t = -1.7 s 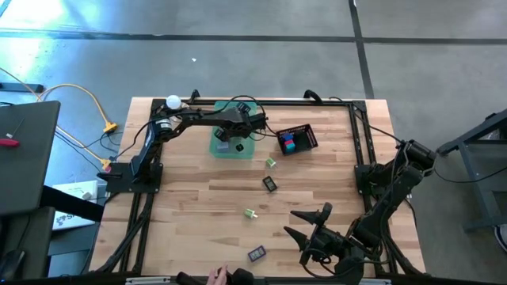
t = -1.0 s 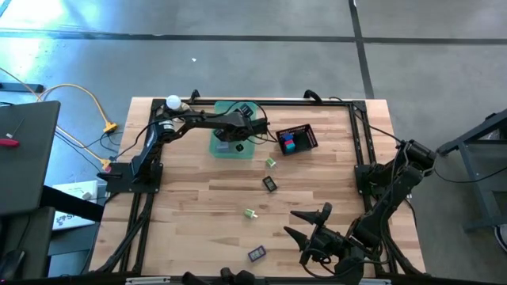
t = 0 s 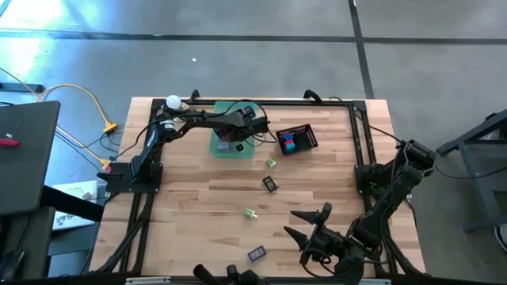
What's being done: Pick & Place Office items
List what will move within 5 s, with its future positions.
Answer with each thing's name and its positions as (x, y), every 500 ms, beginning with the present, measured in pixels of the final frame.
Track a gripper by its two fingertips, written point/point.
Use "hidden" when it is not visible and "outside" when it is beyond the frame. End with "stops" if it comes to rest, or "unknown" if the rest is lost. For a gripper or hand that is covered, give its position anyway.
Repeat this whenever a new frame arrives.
robot's left gripper: (233, 113)/(227, 116) (233, 112)/(227, 116) (233, 112)/(227, 116) (234, 111)/(228, 114) (237, 105)/(231, 108) (244, 126)/(245, 135) (232, 195)/(229, 205) (229, 220)/(227, 229) (233, 215)/(231, 227) (236, 211)/(234, 233) (239, 213)/(241, 236)
robot's right gripper: (285, 226)/(291, 212) (285, 226)/(291, 212) (285, 226)/(291, 212) (285, 226)/(291, 212) (285, 227)/(290, 213) (284, 228)/(290, 214) (283, 239)/(286, 223) (281, 244)/(284, 228) stops

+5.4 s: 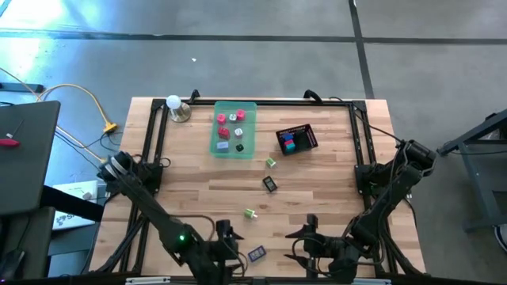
purple toy brick: (257, 253) (257, 253) (257, 253) (257, 253) (257, 253) (259, 251) (261, 248) stops
robot's left gripper: (244, 239)/(244, 264) (245, 240)/(248, 262) (250, 247)/(255, 268) (251, 244)/(257, 264) (253, 243)/(258, 262) (256, 244)/(258, 253) (256, 252)/(257, 252) (257, 253)/(257, 253) (257, 256)/(257, 257) (256, 255)/(258, 263) (256, 254)/(258, 267)
robot's right gripper: (284, 254)/(285, 238) (284, 260)/(285, 245) (282, 267)/(283, 253) (284, 273)/(284, 258) (284, 273)/(284, 258) (284, 273)/(284, 258) (284, 274)/(285, 259) stops

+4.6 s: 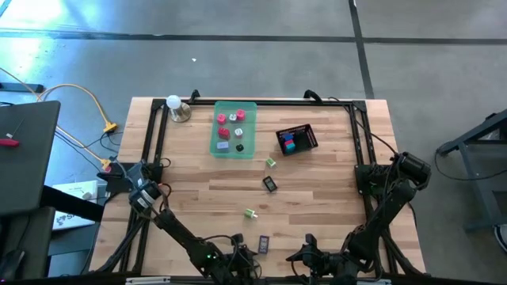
robot's left gripper: (256, 255)/(258, 265) (256, 254)/(258, 267) (253, 263)/(251, 277) (257, 256)/(256, 270) (255, 264)/(253, 276) (259, 249)/(255, 262) (253, 257)/(248, 270) (231, 249)/(227, 263) (223, 239)/(221, 252) (228, 243)/(226, 256) (233, 242)/(232, 256)
robot's right gripper: (286, 277)/(287, 261) (286, 277)/(287, 261) (286, 277)/(287, 261) (287, 277)/(287, 262) (287, 278)/(287, 262) (287, 278)/(287, 262) outside/(284, 271) (273, 278)/(268, 262) (270, 266)/(262, 253) (274, 257)/(264, 247) (270, 249)/(259, 242)

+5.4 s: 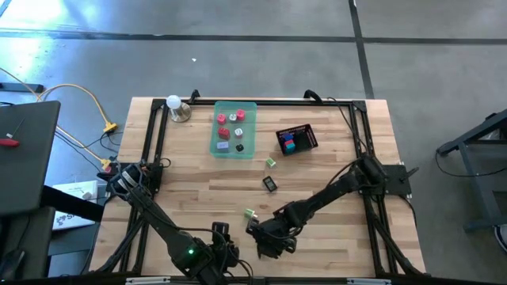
robot's left gripper: (233, 242)/(232, 256) (234, 242)/(233, 255) (235, 240)/(234, 254) (237, 241)/(236, 254) (232, 243)/(232, 257) (240, 245)/(235, 256) (255, 261)/(249, 269) (262, 263)/(255, 270) (260, 265)/(253, 273) (260, 263)/(257, 268) (258, 267)/(256, 269)
robot's right gripper: (268, 247)/(257, 241) (268, 246)/(257, 240) (270, 245)/(259, 240) (268, 245)/(262, 241) (272, 247)/(269, 241) (276, 258)/(274, 250) (269, 274)/(268, 265) (266, 270)/(265, 262) (264, 270)/(263, 261) (262, 271)/(262, 263) (264, 274)/(263, 262)

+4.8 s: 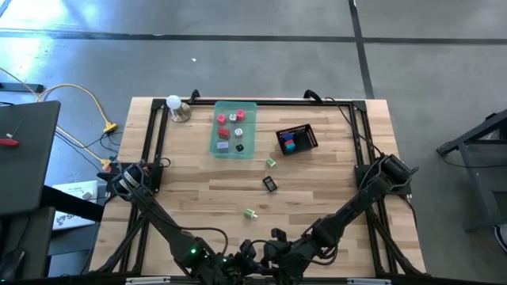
purple toy brick: (262, 265) (261, 267) (263, 269) (266, 275) (267, 275) (267, 274) (267, 275) (266, 276) (266, 276) (272, 261) (286, 221)
robot's left gripper: (259, 266)/(257, 268) (256, 268)/(255, 272) (258, 266)/(257, 270) (264, 275)/(263, 280) (264, 273)/(264, 279) (264, 273)/(263, 278) (264, 274)/(263, 279) (264, 272)/(263, 278) (263, 274)/(263, 279) (262, 264)/(261, 276) (249, 254)/(247, 266)
robot's right gripper: (263, 274)/(262, 264) (269, 265)/(269, 253) (288, 264)/(291, 250) (276, 270)/(277, 255) (275, 281)/(274, 265) (271, 276)/(271, 261) (275, 277)/(274, 273) (270, 279)/(269, 267) (270, 277)/(270, 273) (272, 273)/(272, 269) (286, 238)/(286, 234)

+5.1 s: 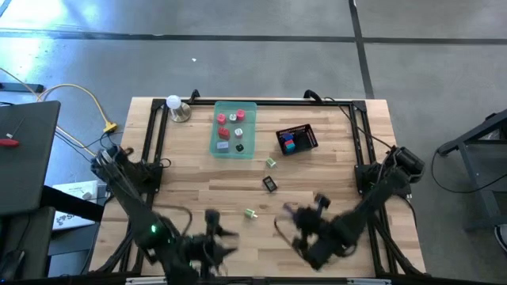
robot's left gripper: (241, 235)/(240, 247) (238, 166)/(241, 175) (240, 155)/(241, 162) (239, 167)/(239, 175) (239, 161)/(239, 169) (240, 153)/(241, 161) (241, 158)/(241, 165) stops
robot's right gripper: (293, 217)/(295, 214) (300, 181)/(301, 179) (308, 160)/(309, 157) (308, 150)/(308, 148) (312, 141)/(312, 138) (308, 138)/(307, 136) (307, 142)/(306, 140) (306, 141)/(305, 139) (301, 144)/(299, 140) (304, 143)/(303, 139) (308, 138)/(307, 134)

